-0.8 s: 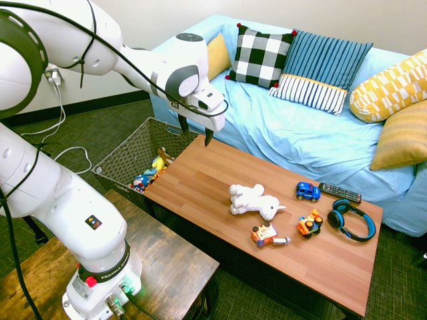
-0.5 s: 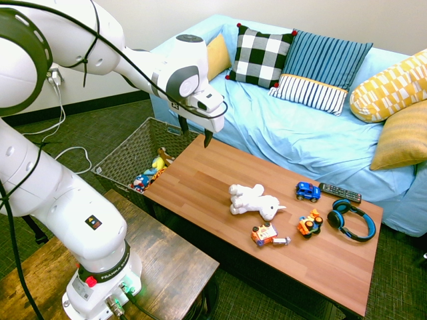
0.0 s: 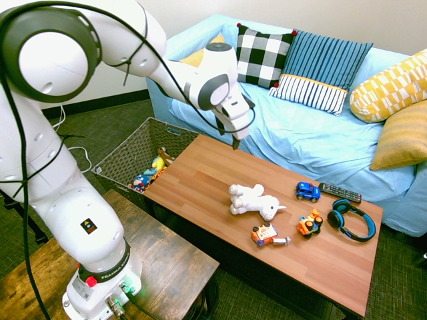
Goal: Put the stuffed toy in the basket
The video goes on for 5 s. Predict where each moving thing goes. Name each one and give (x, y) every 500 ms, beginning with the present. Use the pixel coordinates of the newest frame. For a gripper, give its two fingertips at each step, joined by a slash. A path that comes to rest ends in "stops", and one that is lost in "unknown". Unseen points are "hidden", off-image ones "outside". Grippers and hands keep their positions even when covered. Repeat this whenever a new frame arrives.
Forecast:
white stuffed unicorn: (255, 202) (255, 202) (255, 202) (255, 202) (255, 202) (254, 202) (245, 192) (219, 158) (187, 146) (159, 135) (147, 141)
gripper: (235, 148)/(223, 134) (250, 168)/(245, 153) (259, 195)/(259, 179) (262, 209)/(264, 195) (261, 213)/(262, 199) (259, 211)/(260, 201) (252, 201)/(251, 196) (229, 160)/(228, 159) (185, 141)/(184, 140) (169, 133)/(167, 132) (152, 137)/(150, 136)

